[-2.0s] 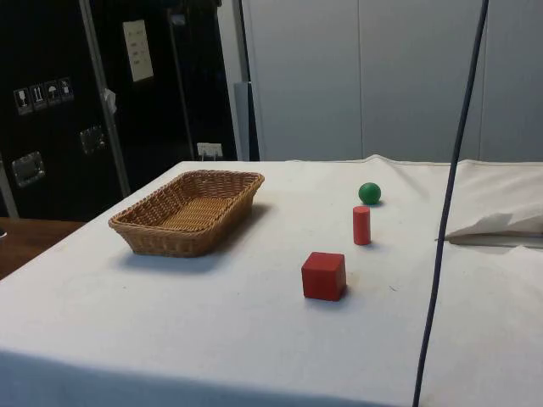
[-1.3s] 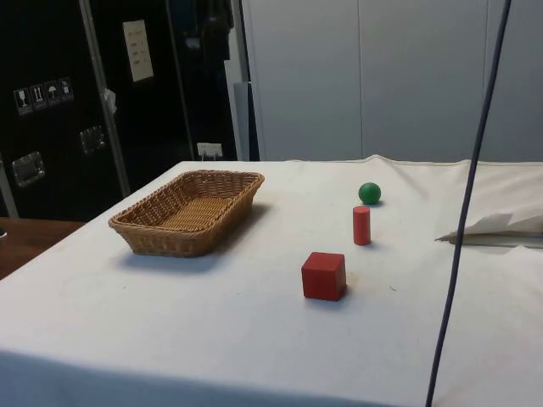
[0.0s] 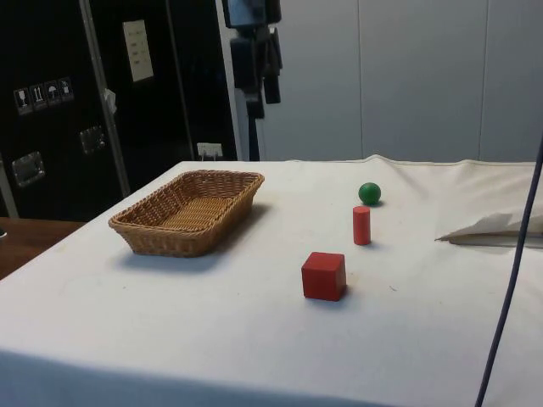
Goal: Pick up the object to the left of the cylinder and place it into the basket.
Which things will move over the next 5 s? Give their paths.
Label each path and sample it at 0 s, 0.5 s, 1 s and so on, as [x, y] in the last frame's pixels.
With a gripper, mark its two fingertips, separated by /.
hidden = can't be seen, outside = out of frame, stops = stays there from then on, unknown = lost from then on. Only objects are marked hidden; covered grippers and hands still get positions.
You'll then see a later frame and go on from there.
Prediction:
red cube: [324, 276] [324, 276] [324, 276] [324, 276] [324, 276] [324, 276] [324, 276] [324, 276] [324, 274] [325, 271] [315, 243]
black two-finger gripper: [255, 116]/[273, 102] [279, 141]/[294, 120] [296, 169]/[311, 144] [302, 198]/[318, 169] [307, 229]/[324, 197] [315, 251]/[332, 218] [317, 269]/[334, 236] [318, 283]/[335, 250] [320, 287]/[336, 258] [322, 285]/[334, 262] [313, 258]/[325, 236]

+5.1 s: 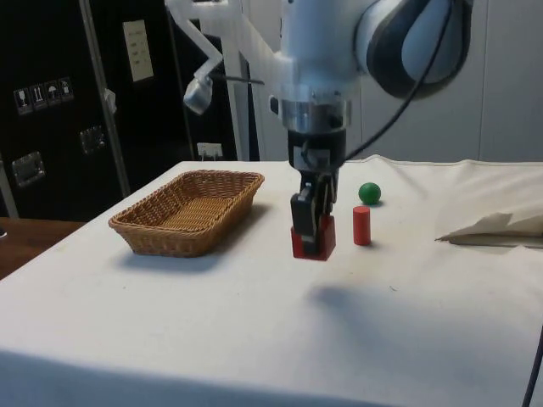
red cube: [313, 237] [294, 203] [281, 184] [264, 178] [246, 172] [229, 165] [210, 170] [200, 187] [195, 200] [192, 206] [192, 206]
black two-finger gripper: [311, 252]/[322, 230] [290, 217]/[304, 197] [275, 198]/[290, 179] [257, 191]/[273, 173] [239, 184]/[256, 167] [221, 177]/[238, 161] [202, 183]/[220, 166] [193, 200]/[210, 182] [188, 209]/[210, 189] [182, 209]/[213, 187] [180, 201]/[210, 179]

